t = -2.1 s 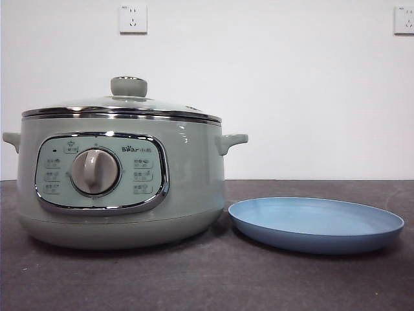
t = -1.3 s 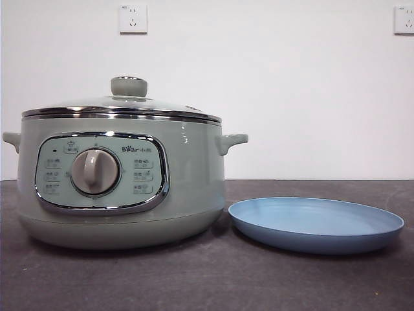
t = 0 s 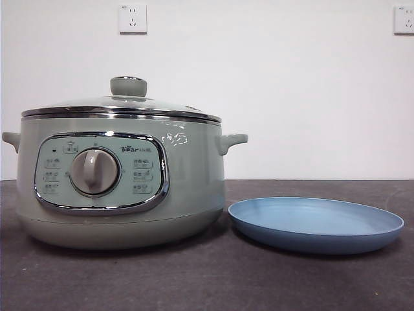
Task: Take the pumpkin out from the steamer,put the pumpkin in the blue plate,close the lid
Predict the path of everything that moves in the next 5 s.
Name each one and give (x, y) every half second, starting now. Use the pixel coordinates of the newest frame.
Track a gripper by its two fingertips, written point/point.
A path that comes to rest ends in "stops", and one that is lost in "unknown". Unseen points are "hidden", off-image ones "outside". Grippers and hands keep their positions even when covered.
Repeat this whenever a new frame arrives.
glass lid with knob: (122, 106) (122, 106) (122, 106) (122, 106) (122, 106) (122, 106) (122, 105) (123, 102) (99, 45) hidden hidden
left gripper: outside outside outside outside (107, 40)/(143, 16) (120, 83)/(155, 74) (118, 94)/(147, 92) (120, 91)/(148, 90) outside outside outside

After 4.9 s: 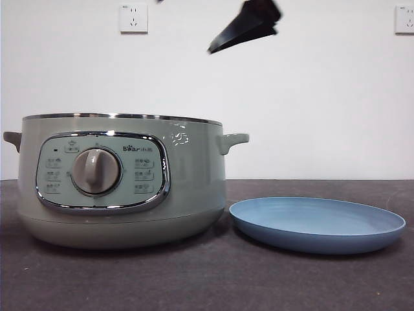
glass lid with knob: hidden hidden hidden hidden hidden (79, 1) (79, 3) (78, 3) (75, 28) (100, 78) (126, 104)
orange toy pumpkin: hidden hidden hidden (166, 80) (343, 70) (344, 143) (321, 206) stops
left gripper: outside outside outside outside outside outside outside outside outside (93, 60)/(124, 60) (121, 92)/(150, 90)
right gripper: (158, 1)/(210, 51) (96, 79)/(154, 86) (102, 154)/(160, 158) (133, 81)/(187, 81) (309, 69)/(362, 49) (313, 135)/(368, 126) (289, 198)/(341, 189) (283, 195)/(347, 190) (288, 107)/(352, 115) (298, 32)/(363, 49) outside

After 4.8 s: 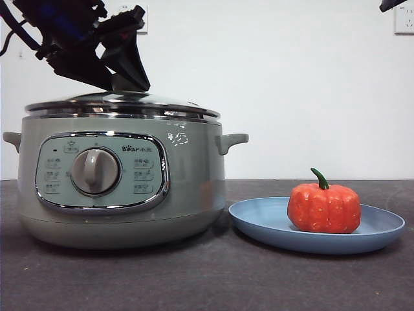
left gripper: (118, 91)/(148, 89) (123, 94)/(153, 91) (118, 94)/(148, 92) (111, 96)/(149, 94) (91, 65)/(128, 57) outside outside outside outside outside outside

